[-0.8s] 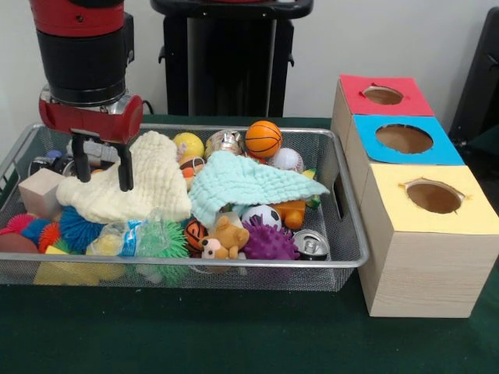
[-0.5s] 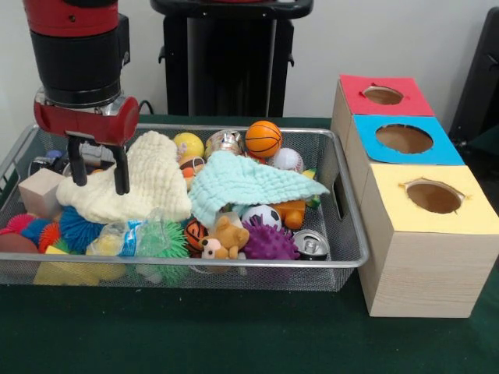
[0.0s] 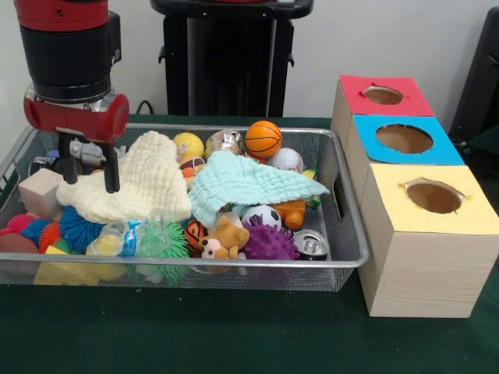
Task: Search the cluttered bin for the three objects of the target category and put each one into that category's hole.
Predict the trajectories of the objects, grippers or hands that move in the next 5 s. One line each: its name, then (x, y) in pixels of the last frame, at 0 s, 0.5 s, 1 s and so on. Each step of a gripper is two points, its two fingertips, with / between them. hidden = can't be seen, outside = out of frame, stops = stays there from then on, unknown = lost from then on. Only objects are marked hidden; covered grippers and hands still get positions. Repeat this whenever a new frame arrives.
gripper: (102, 190)/(70, 184) (115, 186)/(84, 181) (145, 189)/(113, 184) (162, 204)/(129, 200) (166, 228)/(132, 224) (156, 237)/(122, 233) (164, 233)/(131, 229) (176, 225)/(143, 221) (179, 223)/(148, 220) (178, 224)/(147, 221) (168, 225)/(136, 221)

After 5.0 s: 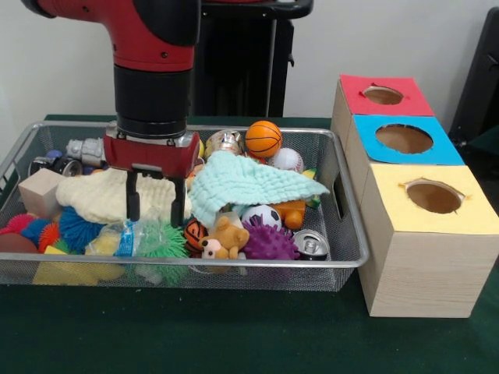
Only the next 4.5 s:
gripper: (168, 225)/(136, 221) (138, 222)/(138, 222) (137, 222)/(137, 222) (146, 218)/(117, 213) (148, 216)/(113, 211) (151, 213)/(117, 208) (162, 202)/(130, 197) (157, 204)/(125, 200) (130, 212)/(98, 207) (139, 204)/(108, 199)

